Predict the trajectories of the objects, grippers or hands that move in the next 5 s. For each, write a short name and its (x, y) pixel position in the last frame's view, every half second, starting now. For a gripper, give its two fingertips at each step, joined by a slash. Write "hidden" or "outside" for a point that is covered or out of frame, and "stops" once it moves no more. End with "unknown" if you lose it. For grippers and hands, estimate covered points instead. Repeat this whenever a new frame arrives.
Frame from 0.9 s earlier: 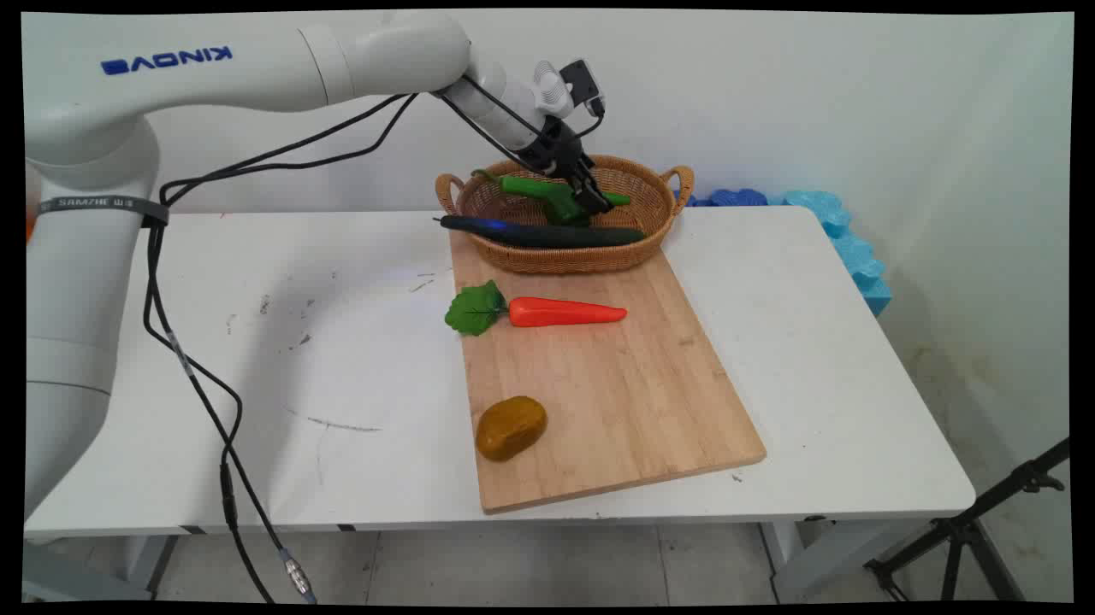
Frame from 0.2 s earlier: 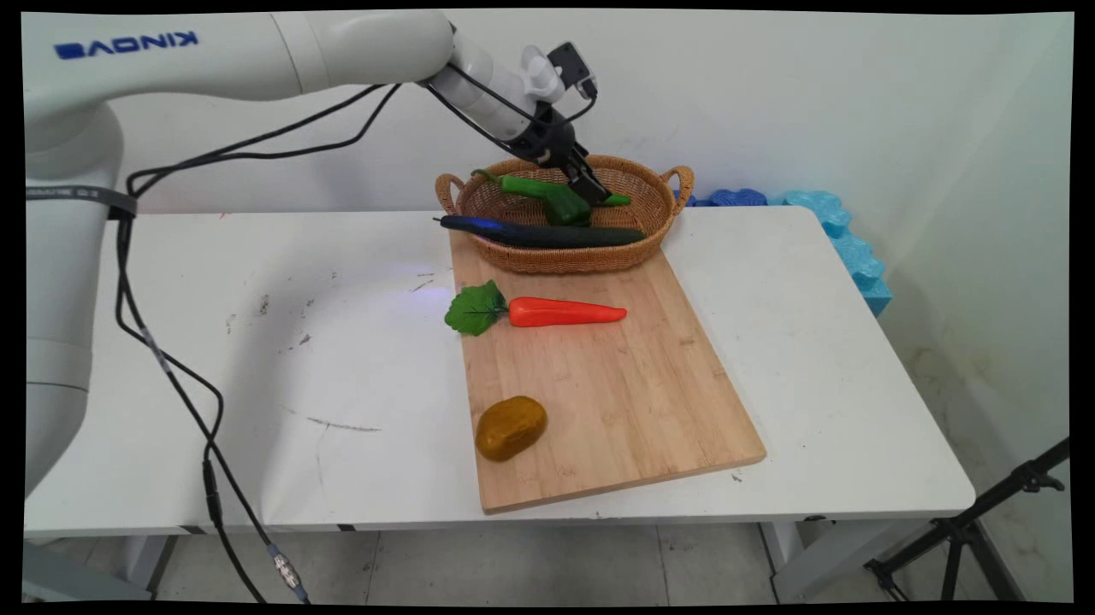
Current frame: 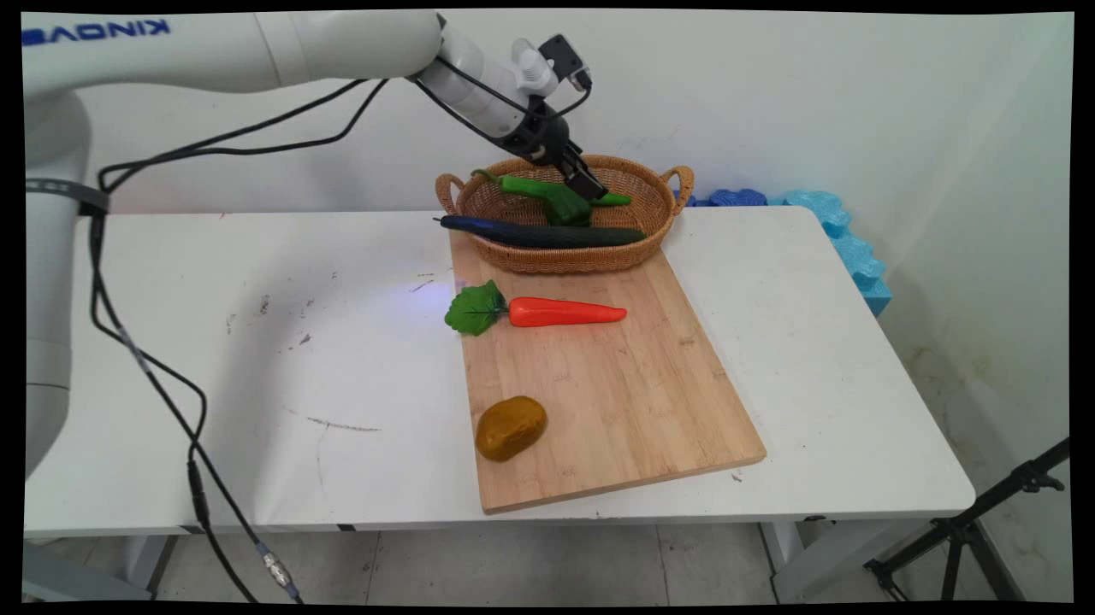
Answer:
brown potato: (512, 427) (512, 427) (512, 427) (512, 427) (512, 427) (512, 427) (512, 426) (513, 423) (521, 399) (537, 340) (542, 270)
robot gripper: (600, 196)/(580, 162) (586, 213)/(569, 177) (573, 251)/(559, 212) (561, 315)/(550, 275) (548, 377)/(540, 337) (530, 418)/(522, 385) (521, 433)/(516, 403) (516, 440)/(513, 412) (525, 416)/(521, 386) (540, 357)/(533, 327) (545, 286)/(536, 257)

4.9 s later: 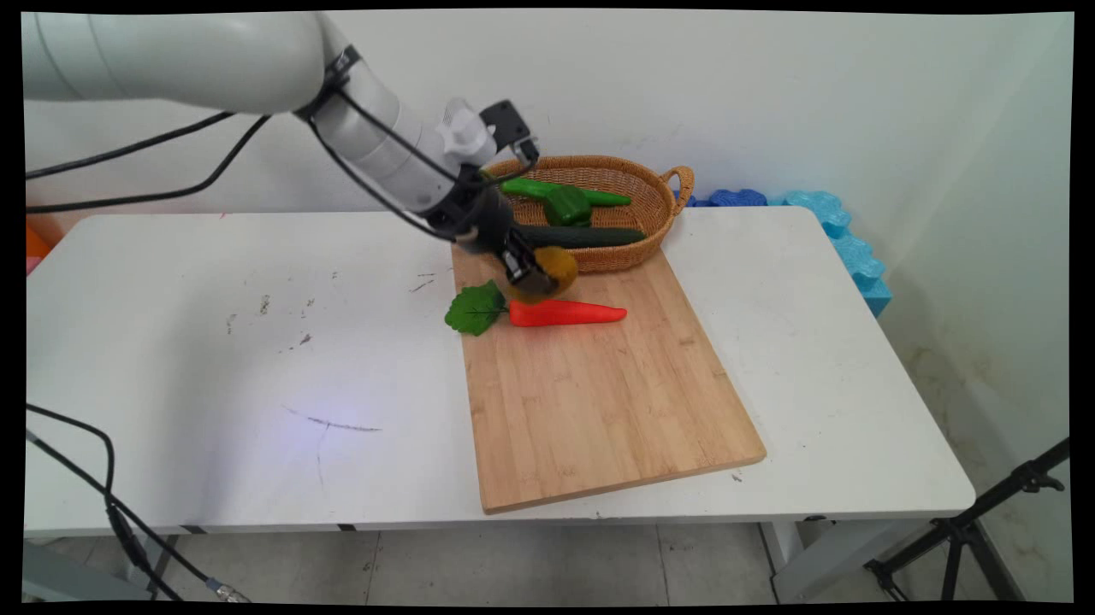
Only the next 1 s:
brown potato: (542, 275) (537, 239) (532, 202)
robot gripper: (546, 290)/(537, 261) (540, 254)/(532, 226) (534, 218)/(526, 192)

